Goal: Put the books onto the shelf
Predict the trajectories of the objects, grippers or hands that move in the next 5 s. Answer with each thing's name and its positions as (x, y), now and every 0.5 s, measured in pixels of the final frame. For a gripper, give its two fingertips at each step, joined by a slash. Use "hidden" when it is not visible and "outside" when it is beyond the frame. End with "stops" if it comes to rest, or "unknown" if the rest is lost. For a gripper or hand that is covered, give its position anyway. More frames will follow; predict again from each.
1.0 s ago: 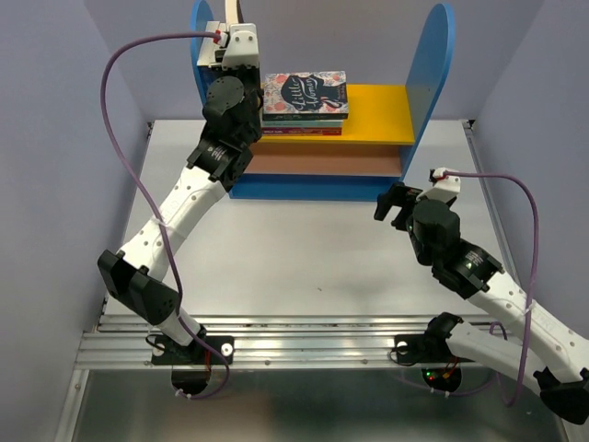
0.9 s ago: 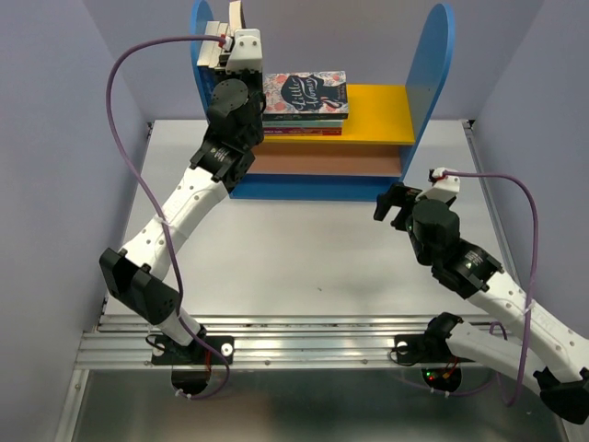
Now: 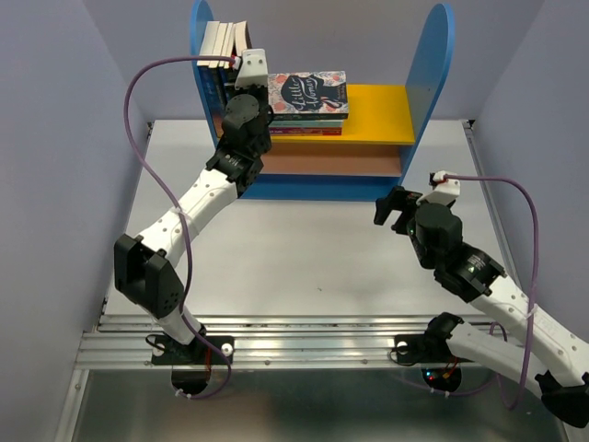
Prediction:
floral Little Women book: (306, 95) (306, 95) (306, 95) (306, 95) (306, 95) (306, 95) (306, 95) (305, 95) (304, 95) (294, 95) (291, 96)
robot's left gripper: (239, 76)/(248, 76) (237, 75)/(254, 74) (222, 57)/(253, 55) (176, 49)/(222, 47) (183, 127)/(220, 115) (131, 120)/(161, 96) (148, 116)/(175, 97) (167, 116)/(193, 101) (179, 117)/(205, 103) stops
robot's right gripper: (380, 198)/(414, 204) (382, 199)/(415, 205) (376, 202)/(409, 207) (369, 204)/(402, 208) (357, 129)/(392, 135) (369, 99)/(377, 99) (368, 95)/(372, 95) (345, 105)/(348, 104) (339, 108)/(342, 106) (331, 108)/(334, 106) (328, 107)/(331, 106)

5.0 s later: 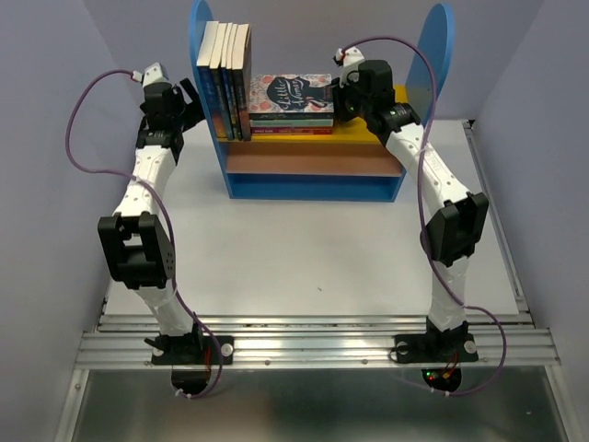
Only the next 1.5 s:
robot's left gripper: (181, 120)/(207, 106) (176, 119)/(203, 104) (154, 110)/(182, 90) (128, 125)/(157, 100)
robot's right gripper: (328, 107)/(331, 106) (331, 106)/(336, 104) (338, 109)/(350, 106) (344, 109)/(379, 99)

